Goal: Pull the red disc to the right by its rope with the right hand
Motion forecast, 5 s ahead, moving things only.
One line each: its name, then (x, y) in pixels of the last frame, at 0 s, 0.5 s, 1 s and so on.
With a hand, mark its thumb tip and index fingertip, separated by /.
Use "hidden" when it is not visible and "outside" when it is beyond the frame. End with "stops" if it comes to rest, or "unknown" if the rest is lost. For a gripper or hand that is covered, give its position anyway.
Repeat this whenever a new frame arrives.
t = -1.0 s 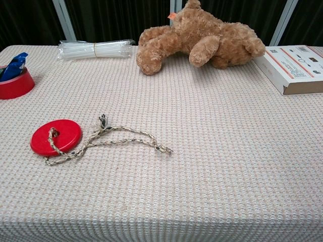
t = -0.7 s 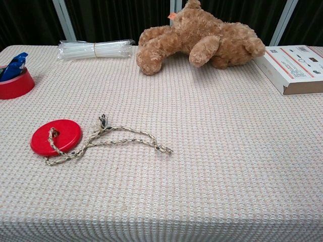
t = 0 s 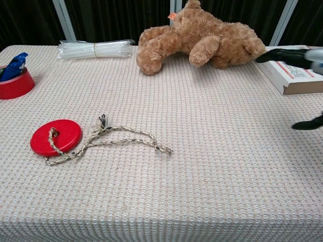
red disc: (56, 138) (56, 138) (56, 138) (56, 138) (56, 138) (56, 138) (56, 138) (56, 138) (56, 138) (57, 137) (90, 134)
braided beige rope: (100, 141) (100, 141) (100, 141) (100, 141) (100, 141) (99, 140) (99, 139) (100, 138) (105, 137) (118, 131) (162, 121)
five-fingered robot hand: (293, 127)/(256, 60) (186, 146)/(143, 88) (165, 157)/(128, 107) (166, 156)/(134, 112) (160, 155)/(134, 122) (154, 149)/(138, 132) (153, 145)/(144, 137) (149, 136)/(147, 136) (152, 125)/(149, 126) (172, 115)/(170, 115) (222, 102)/(220, 102)

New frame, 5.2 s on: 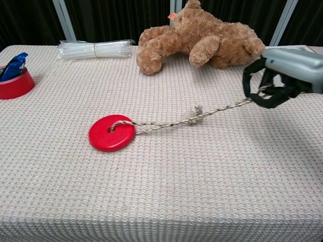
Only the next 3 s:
red disc: (112, 133) (203, 130) (269, 131) (297, 132) (304, 132) stops
braided beige rope: (188, 116) (277, 115) (316, 121) (310, 123) (314, 122) (303, 105) (291, 110)
five-fingered robot hand: (251, 95)/(248, 96) (321, 84)/(317, 84) outside outside outside outside (307, 104)/(279, 41)

